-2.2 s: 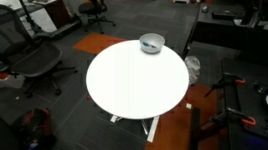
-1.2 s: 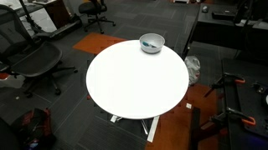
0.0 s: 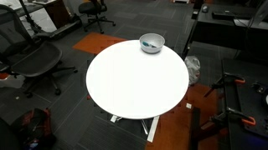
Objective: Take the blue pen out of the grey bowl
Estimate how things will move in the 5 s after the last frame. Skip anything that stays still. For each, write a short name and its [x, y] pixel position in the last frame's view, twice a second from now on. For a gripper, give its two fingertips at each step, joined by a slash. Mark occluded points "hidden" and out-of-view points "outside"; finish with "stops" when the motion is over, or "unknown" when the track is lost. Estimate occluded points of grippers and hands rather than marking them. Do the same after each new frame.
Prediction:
blue-green marker pen: [151, 46] [151, 46] [151, 46] [151, 46] [151, 46] [151, 46] [151, 46] [151, 46] [151, 46] [151, 43] [151, 36]
gripper: [197, 11]/[193, 18] [183, 14]/[177, 20] [170, 18]/[163, 26] [163, 27]/[156, 34] [158, 32]/[151, 39] [156, 36]/[149, 42] [154, 39]/[148, 45] [154, 41]/[148, 47] [152, 44]/[149, 47] [151, 45]/[150, 46] [152, 36]/[151, 37]

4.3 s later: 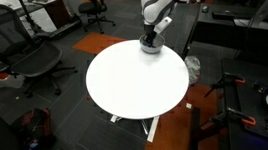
blue-green marker pen: [151, 46] [151, 38] [150, 31] [151, 24] [155, 24] [158, 30] [157, 42] [147, 56] [142, 69] [139, 79] [137, 88]
gripper: [151, 45]/[150, 47] [152, 40]/[150, 41] [152, 30]/[151, 31] [150, 24]/[149, 25] [155, 23]/[153, 25] [158, 28]/[155, 30] [157, 41]/[154, 42] [148, 54]/[144, 56] [142, 67]/[139, 68] [141, 77]/[138, 78] [138, 86]/[135, 87]

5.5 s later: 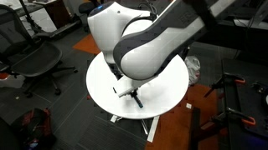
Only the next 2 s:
gripper: [135, 94]/[132, 96] [134, 91]/[131, 93] [136, 86]/[125, 92] [137, 74]/[121, 82] [142, 62]/[127, 70]

